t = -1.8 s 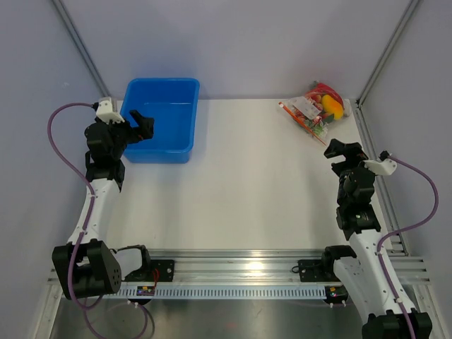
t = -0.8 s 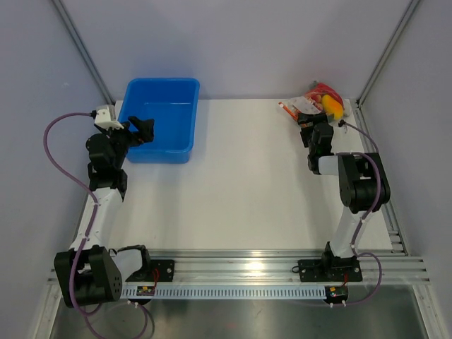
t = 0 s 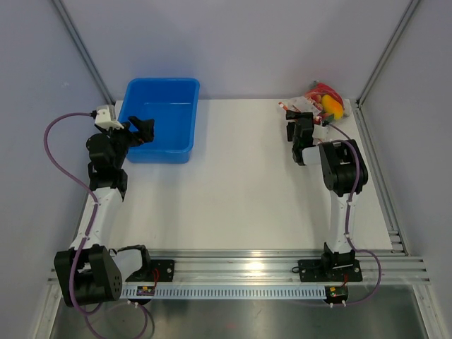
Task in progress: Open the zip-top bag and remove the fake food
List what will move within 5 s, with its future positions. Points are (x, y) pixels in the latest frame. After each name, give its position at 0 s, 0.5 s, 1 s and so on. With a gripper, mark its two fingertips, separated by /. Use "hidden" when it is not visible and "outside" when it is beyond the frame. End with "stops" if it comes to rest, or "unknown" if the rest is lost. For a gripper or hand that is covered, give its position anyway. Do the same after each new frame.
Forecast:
clear zip-top bag of fake food with orange zipper: (315, 111) (315, 111) (315, 109) (309, 110) (291, 115) (267, 128) (246, 145) (237, 152) (230, 156) (228, 159) (226, 160)
bunch of red fake lychees with green leaf: (312, 110) (312, 110) (312, 109) (306, 109) (286, 115) (260, 131) (237, 149) (228, 157) (221, 162) (217, 164) (215, 165)
robot's left gripper: (130, 122)/(152, 119) (130, 123)/(152, 119) (131, 123)/(153, 120) (141, 123)/(163, 123) (143, 124)/(165, 127) (161, 125)/(179, 139) (179, 142)/(190, 151) (190, 145)/(200, 161) (192, 148)/(201, 165) (195, 151)/(202, 165) (196, 154)/(200, 162)
robot's right gripper: (288, 111)/(290, 125) (294, 114)/(294, 127) (304, 124)/(304, 126) (303, 120)/(303, 120) (286, 125)/(286, 125) (257, 123)/(257, 123) (247, 130)/(247, 130) (236, 136)/(236, 136) (228, 141)/(228, 141) stops

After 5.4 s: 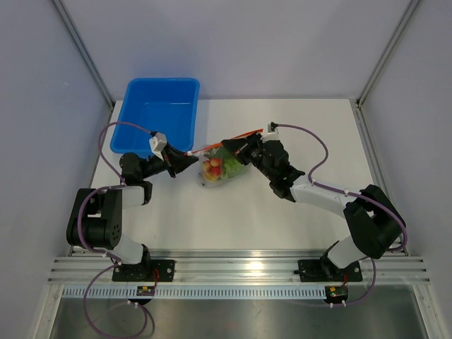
clear zip-top bag of fake food with orange zipper: (224, 160) (221, 161) (214, 158) (208, 156) (208, 156) (208, 156) (208, 156) (208, 156) (208, 157) stops
bunch of red fake lychees with green leaf: (214, 166) (211, 165) (203, 161) (197, 157) (197, 157) (196, 157) (195, 158) stops
robot's left gripper: (198, 157)/(198, 157) (196, 154)/(196, 154) (189, 144)/(189, 144) (186, 141)/(186, 141) (185, 140)/(185, 140) (185, 140)/(185, 140) (185, 140)/(185, 140) (186, 140)/(186, 140) (191, 141)/(191, 141) stops
robot's right gripper: (223, 142)/(223, 142) (223, 142)/(223, 142) (222, 140)/(223, 142) (224, 133)/(230, 141) (230, 129)/(240, 137) (215, 121)/(233, 118) (200, 141)/(212, 120) (193, 142)/(195, 127) (191, 143)/(191, 131) (186, 144)/(186, 136) (185, 142)/(186, 140)

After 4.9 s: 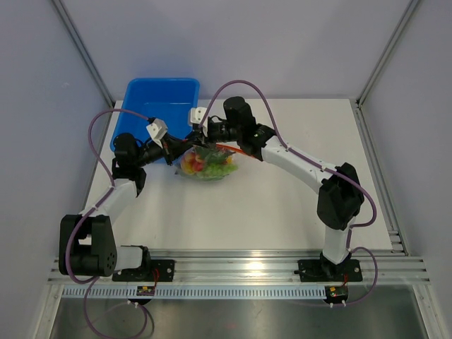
clear zip-top bag of fake food with orange zipper: (210, 160) (210, 160) (207, 160) (206, 160) (205, 160) (204, 160) (203, 160) (201, 162) stops
bunch of red fake lychees with green leaf: (196, 161) (196, 161) (194, 160) (194, 159) (193, 159) (192, 159) (191, 159) (188, 160) stops
robot's left gripper: (193, 144)/(193, 144) (192, 144)/(192, 144) (187, 142)/(187, 142) (184, 141)/(184, 141) (179, 138)/(179, 138) (178, 137)/(178, 137) stops
robot's right gripper: (185, 142)/(185, 140) (186, 142)/(186, 141) (190, 144)/(190, 143) (202, 149)/(202, 147) (220, 152)/(220, 150) (236, 154)/(236, 152) (241, 160)/(242, 156) (233, 156)/(235, 149) (218, 153)/(220, 146) (210, 149)/(212, 145) (205, 147)/(206, 143)

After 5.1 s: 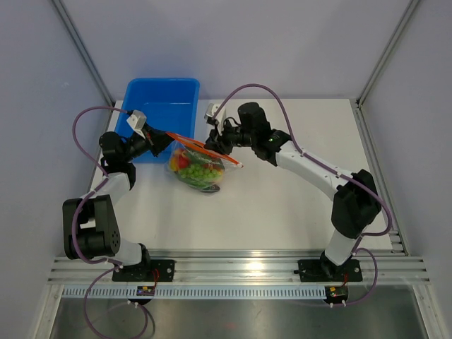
clear zip-top bag of fake food with orange zipper: (201, 163) (201, 162) (215, 157) (246, 145) (248, 145) (248, 145) (247, 148) (244, 154) (245, 157) (246, 156) (248, 154)
bunch of red fake lychees with green leaf: (186, 160) (188, 159) (206, 153) (238, 143) (239, 145) (239, 144) (238, 147) (238, 152) (241, 152) stops
robot's left gripper: (177, 134)/(177, 134) (176, 133)/(176, 134) (166, 123)/(179, 136) (172, 126)/(177, 132) (159, 121)/(173, 129) (147, 125)/(169, 132) (186, 135)/(205, 147) (207, 147)/(222, 159) (213, 153)/(227, 163) (210, 157)/(223, 168) (218, 163)/(230, 172)
robot's right gripper: (204, 147)/(206, 143) (203, 144)/(203, 144) (229, 129)/(229, 129) (248, 120)/(248, 120) (242, 126)/(242, 126) (241, 125)/(241, 125) (238, 132)/(238, 132) (232, 141)/(236, 137) (244, 135)/(252, 131) (254, 131)/(262, 129) (265, 123)/(273, 122)

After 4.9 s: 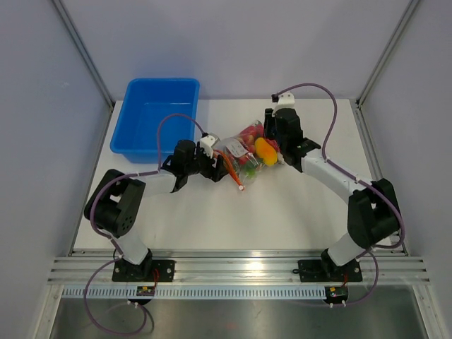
bunch of red fake lychees with green leaf: (243, 150) (244, 150) (244, 151) (244, 152) (241, 154) (230, 148) (218, 141) (205, 134) (177, 123) (169, 127) (169, 133)
robot's left gripper: (216, 162)/(229, 171) (228, 168)/(240, 179) (229, 166)/(242, 175) (234, 168)/(242, 174) (238, 172)/(238, 172) (229, 161)/(229, 161) (213, 153)/(213, 153) (197, 142)/(197, 142) (163, 129)/(163, 129) (166, 134)/(166, 134) (161, 130)/(171, 130)
robot's right gripper: (265, 124)/(273, 123) (255, 135)/(263, 135) (251, 141)/(255, 141) (249, 142)/(252, 142) (253, 143)/(253, 143) (260, 143)/(260, 143) (264, 143)/(264, 143) stops

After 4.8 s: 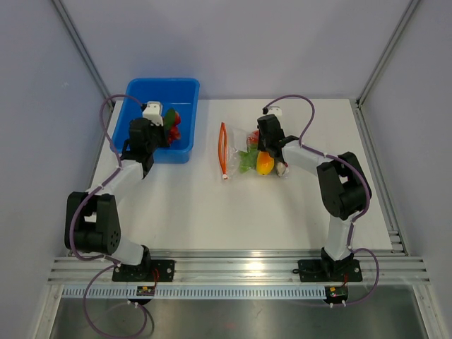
bunch of red fake lychees with green leaf: (168, 128) (169, 139) stops
robot's left gripper: (166, 131)/(167, 131) (157, 133)/(172, 134) (193, 138)/(206, 146) (205, 148)/(215, 156) (207, 151)/(217, 159) (213, 155)/(223, 165) (219, 156)/(230, 165) (230, 150)/(240, 159) (236, 159)/(242, 165) (233, 163)/(237, 167) (235, 161)/(242, 167)
robot's right gripper: (264, 143)/(264, 143) (264, 145)/(264, 145) (267, 147)/(267, 147) (270, 145)/(273, 145) (282, 142)/(291, 144) (281, 141)/(291, 145) (272, 142)/(280, 145) (269, 143)/(275, 145) stops

